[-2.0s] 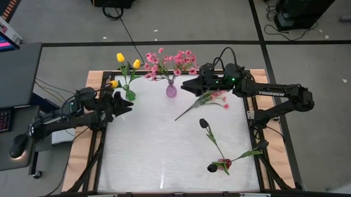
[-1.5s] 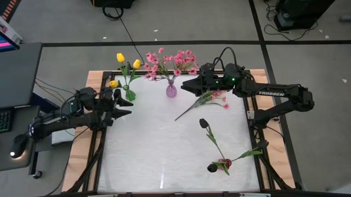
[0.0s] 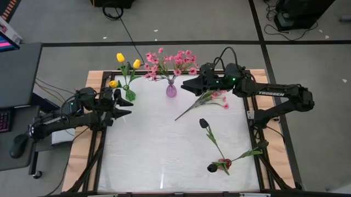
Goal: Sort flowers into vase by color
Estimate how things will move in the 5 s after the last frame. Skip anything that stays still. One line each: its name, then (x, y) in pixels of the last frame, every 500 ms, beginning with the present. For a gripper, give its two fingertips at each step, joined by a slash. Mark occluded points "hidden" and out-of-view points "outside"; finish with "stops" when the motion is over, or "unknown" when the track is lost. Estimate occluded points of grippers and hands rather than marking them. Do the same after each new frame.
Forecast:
robot's right gripper: (183, 83)/(181, 87) (183, 83)/(181, 86) (181, 96)/(183, 96) (193, 95)/(200, 94) (200, 95)/(206, 98) (202, 96)/(207, 101) (194, 96)/(198, 101) (195, 102)/(199, 107) (199, 100)/(202, 103) (203, 100)/(205, 101) (203, 100)/(203, 100)

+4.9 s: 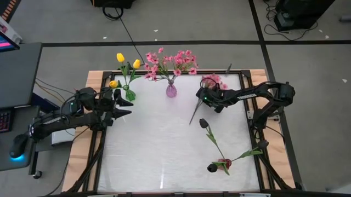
pink flower bunch: (207, 92) (205, 89) (211, 84) (213, 83) (212, 83) (211, 84) (210, 84) (208, 84) (206, 84) (204, 85) (199, 89)
robot's left gripper: (134, 105)/(132, 112) (134, 105)/(132, 112) (134, 105)/(132, 112) (134, 105)/(132, 112) (134, 102)/(133, 107) (137, 104)/(136, 105) (153, 103)/(152, 102) (164, 109)/(164, 107) (176, 111)/(176, 111) (181, 110)/(182, 109) (183, 108)/(185, 107)
robot's right gripper: (204, 100)/(204, 100) (203, 94)/(203, 94) (210, 88)/(210, 88) (211, 86)/(211, 86) (209, 87)/(209, 87) (208, 88)/(208, 88) (207, 87)/(207, 87) (206, 87)/(206, 87) (202, 89)/(202, 89) (200, 87)/(200, 87) (199, 90)/(199, 90)

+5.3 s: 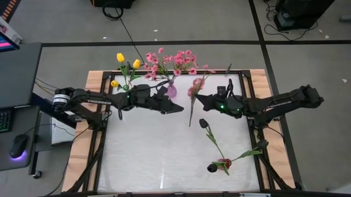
pink flower bunch: (196, 92) (194, 93) (191, 96) (192, 95) (191, 96) (191, 97) (191, 97) (190, 99) (192, 98) (197, 96) (198, 97)
robot's right gripper: (196, 95)/(196, 95) (192, 97)/(192, 97) (188, 100)/(188, 100) (189, 98)/(189, 98) (189, 100)/(189, 100) (189, 101)/(189, 101) (190, 100)/(190, 100) (188, 100)/(188, 100) (186, 101)/(186, 101) (186, 102)/(186, 101) (190, 99)/(191, 98)

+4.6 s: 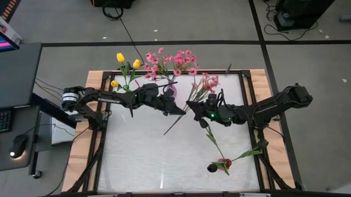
pink flower bunch: (197, 96) (198, 97) (200, 95) (200, 91) (201, 86) (204, 76) (210, 63) (205, 74) (197, 93) (178, 109) (170, 135)
robot's left gripper: (186, 113)/(186, 113) (186, 114)/(186, 114) (186, 114)/(186, 114) (185, 117)/(185, 117) (183, 116)/(183, 116) (188, 104)/(188, 104) (192, 91)/(192, 91) (190, 83)/(190, 83) (183, 90)/(183, 90) (172, 98)/(172, 98) (164, 115)/(164, 115)
robot's right gripper: (186, 102)/(186, 102) (192, 98)/(193, 97) (207, 91)/(208, 89) (213, 88)/(214, 86) (220, 84)/(221, 82) (225, 81)/(226, 79) stops

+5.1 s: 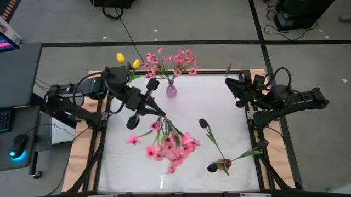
pink flower bunch: (168, 140) (146, 155) (130, 164) (144, 144) (166, 98) (173, 93) (179, 89) (182, 89) (185, 87) (186, 84) (188, 82)
robot's left gripper: (165, 115)/(165, 115) (148, 133)/(148, 133) (145, 133)/(145, 133) (153, 121)/(153, 121) (165, 90)/(165, 90) (174, 83)/(174, 83) (176, 81)/(176, 81) (176, 82)/(176, 82) (177, 83)/(177, 83) (179, 80)/(179, 80) (180, 79)/(180, 79)

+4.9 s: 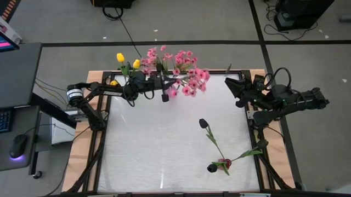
pink flower bunch: (189, 83) (187, 78) (187, 76) (186, 72) (186, 72) (187, 72) (187, 73) (189, 77) (189, 77) (188, 77) (187, 74)

